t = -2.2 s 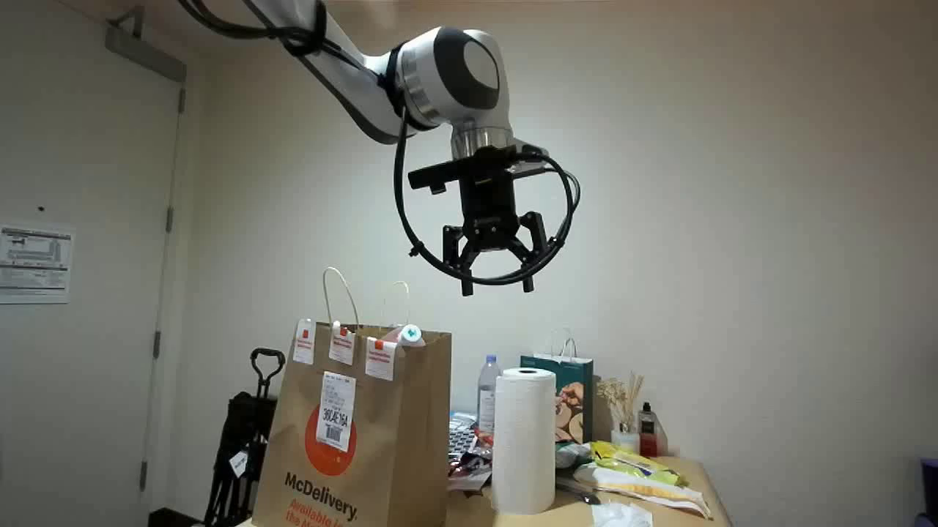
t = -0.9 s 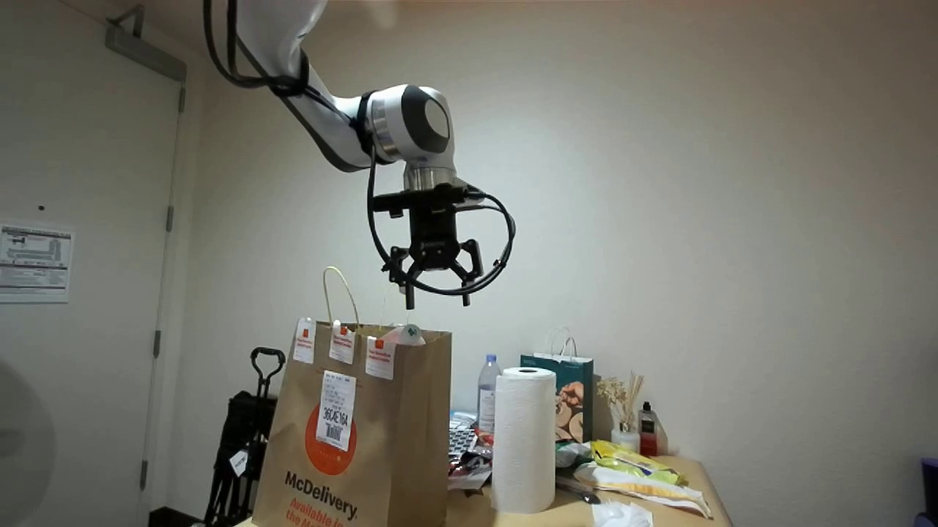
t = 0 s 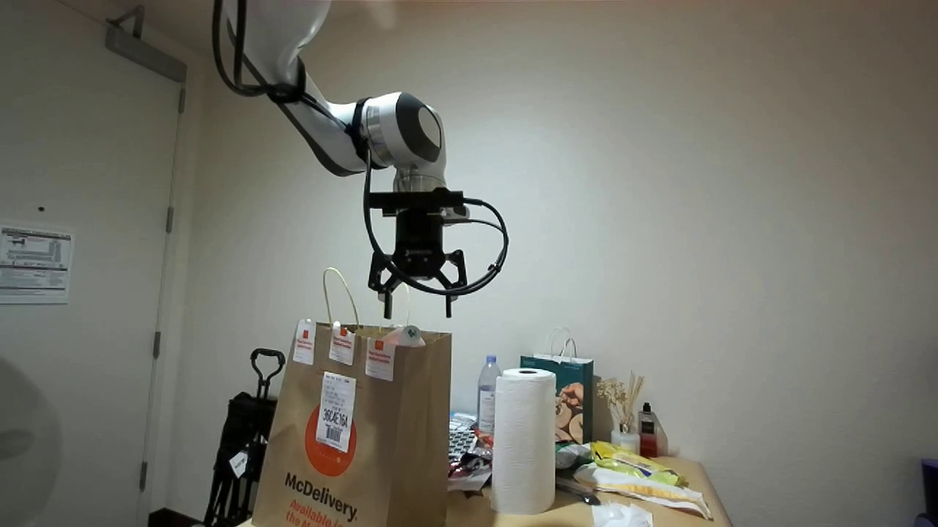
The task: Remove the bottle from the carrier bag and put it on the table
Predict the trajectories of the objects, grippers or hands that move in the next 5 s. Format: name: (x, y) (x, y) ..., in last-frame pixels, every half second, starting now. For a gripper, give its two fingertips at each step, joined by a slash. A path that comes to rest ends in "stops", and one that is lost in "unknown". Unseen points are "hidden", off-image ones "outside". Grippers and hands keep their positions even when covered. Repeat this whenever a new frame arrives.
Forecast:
clear plastic bottle with red label: (385, 392) (385, 392) (385, 392) (384, 393) (380, 397) (381, 395) (383, 394) (382, 394) (378, 394) (383, 385) (395, 358)
gripper: (448, 317)/(392, 319) (441, 325)/(387, 323) (439, 329)/(386, 326) (417, 337)/(386, 336) (403, 338)/(393, 338) (416, 337)/(380, 334) (424, 336)/(370, 331) (418, 345)/(372, 340) (405, 349)/(383, 347) (407, 343)/(386, 341) (414, 291)/(394, 290)

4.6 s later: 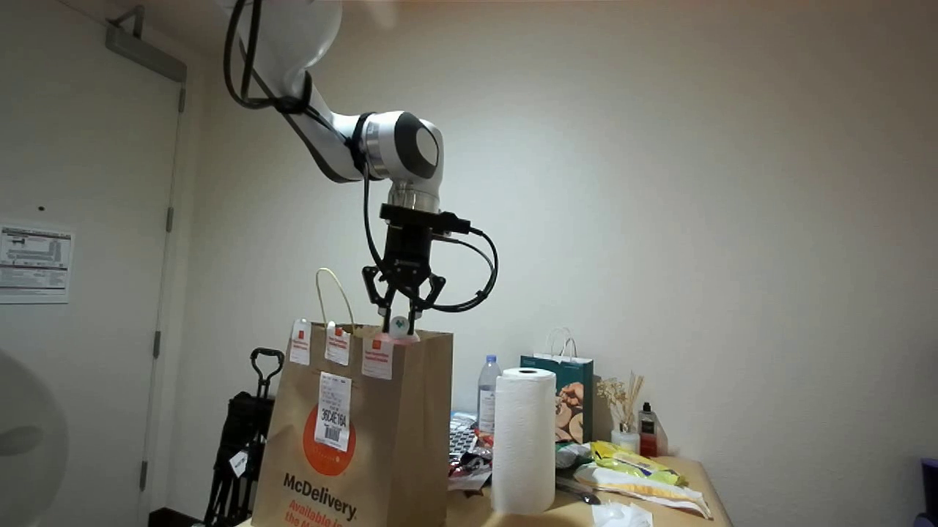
clear plastic bottle with red label: (384, 384) (398, 352) (411, 320) (424, 290) (426, 293) (428, 296) (432, 304) (448, 343) (465, 382) (482, 415) (500, 441)
gripper: (408, 336)/(388, 334) (416, 281)/(396, 281) (427, 236)/(405, 239) (428, 226)/(406, 230) (446, 164)/(424, 172) (431, 144)/(404, 152) (437, 217)/(411, 221) (446, 240)/(420, 244) (480, 292)/(453, 292) (495, 304)/(469, 304) (510, 340)/(484, 341)

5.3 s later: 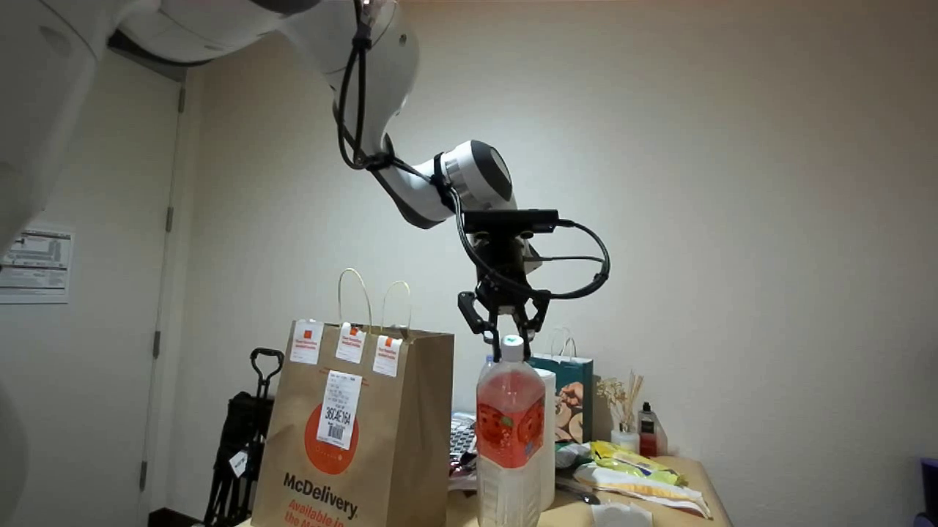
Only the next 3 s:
clear plastic bottle with red label: (510, 455) (507, 461) (520, 491) (527, 500) stops
gripper: (526, 358)/(501, 359) (524, 362)/(499, 363) (537, 396)/(512, 397) (548, 414)/(524, 415) (552, 418)/(528, 418) (564, 412)/(523, 413) (573, 376)/(518, 381)

